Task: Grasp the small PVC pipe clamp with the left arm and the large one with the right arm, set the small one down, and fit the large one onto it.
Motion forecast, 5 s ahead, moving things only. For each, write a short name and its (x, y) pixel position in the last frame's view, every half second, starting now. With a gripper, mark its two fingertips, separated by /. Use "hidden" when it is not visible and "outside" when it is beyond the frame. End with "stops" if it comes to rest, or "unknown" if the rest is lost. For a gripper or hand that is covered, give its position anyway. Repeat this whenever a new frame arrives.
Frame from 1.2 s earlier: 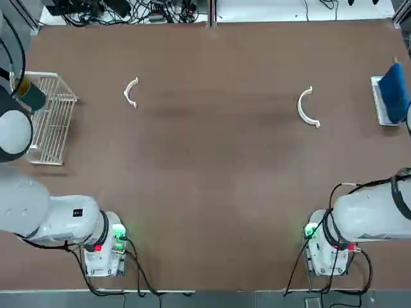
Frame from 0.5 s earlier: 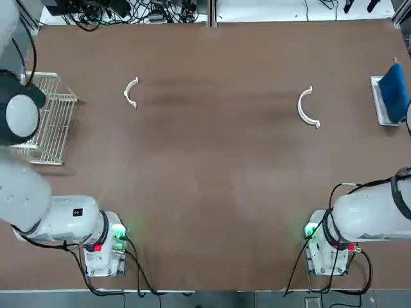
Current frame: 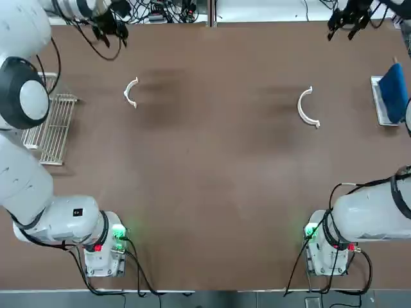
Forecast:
small white pipe clamp: (130, 93) (130, 93) (130, 93) (130, 93) (129, 90) (150, 87) (184, 84) (210, 90) (221, 107) stops
large white pipe clamp: (307, 108) (307, 108) (307, 108) (307, 108) (309, 109) (310, 107) (311, 103) (314, 90) (314, 66) (298, 63) (283, 60)
left gripper: (109, 47)/(126, 47) (117, 77)/(132, 77) (120, 89)/(131, 90) (121, 95)/(128, 95) (122, 93)/(127, 93) (143, 89)/(148, 89) (177, 86)/(182, 86) (203, 92)/(208, 92) (214, 107)/(219, 107) (210, 97)/(218, 96) (206, 87)/(217, 85)
right gripper: (329, 40)/(350, 40) (309, 73)/(327, 72) (300, 92)/(314, 93) (297, 103)/(308, 104) (298, 106)/(305, 107) (300, 104)/(305, 105) (301, 102)/(306, 102) (303, 88)/(308, 88) (303, 62)/(308, 62) (287, 57)/(293, 56) (272, 51)/(277, 51)

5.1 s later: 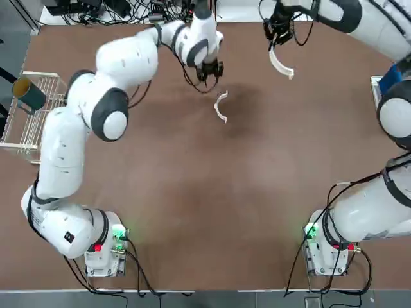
large white pipe clamp: (279, 59) (256, 75) (232, 91) (217, 103) (216, 106) stops
right gripper: (269, 50)/(274, 49) (246, 67)/(251, 66) (223, 83)/(227, 83) (208, 96)/(212, 97) (207, 101)/(212, 102) (207, 102)/(213, 102) (207, 101)/(215, 102) (206, 97)/(219, 99) (215, 74)/(231, 81) (249, 46)/(268, 52) (305, 26)/(327, 28)

